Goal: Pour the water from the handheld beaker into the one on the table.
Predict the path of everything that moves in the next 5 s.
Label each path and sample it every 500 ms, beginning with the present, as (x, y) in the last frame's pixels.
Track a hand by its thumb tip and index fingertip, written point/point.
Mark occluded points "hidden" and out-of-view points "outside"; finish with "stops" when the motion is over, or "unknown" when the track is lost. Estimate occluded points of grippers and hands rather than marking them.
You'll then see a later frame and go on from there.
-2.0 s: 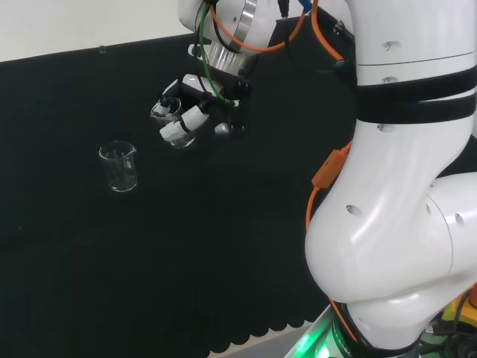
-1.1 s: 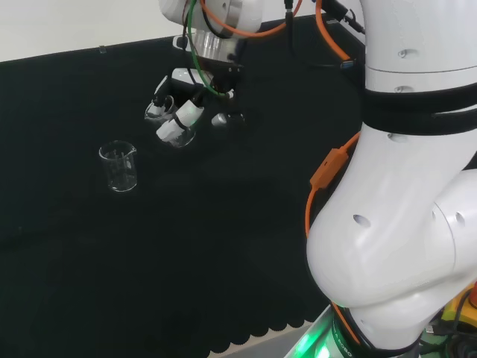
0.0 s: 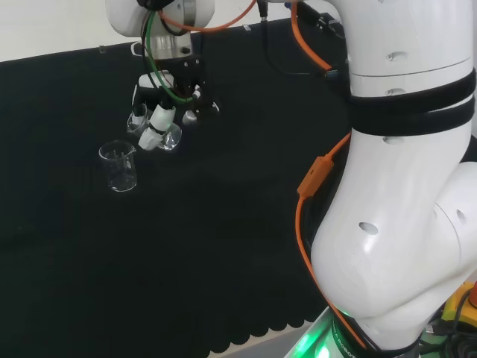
clear glass beaker: (154, 129) (150, 131) (148, 132) (145, 132) (145, 132) (143, 131) (142, 130) (143, 130) (144, 131) (142, 131) (138, 130)
black and white robot hand: (144, 146)/(136, 122) (141, 149)/(132, 125) (140, 152)/(130, 127) (139, 153)/(129, 128) (139, 154)/(130, 129) (138, 154)/(129, 129) (137, 153)/(128, 128) (137, 153)/(129, 129) (138, 154)/(130, 129) (136, 154)/(129, 130) (133, 154)/(125, 129)

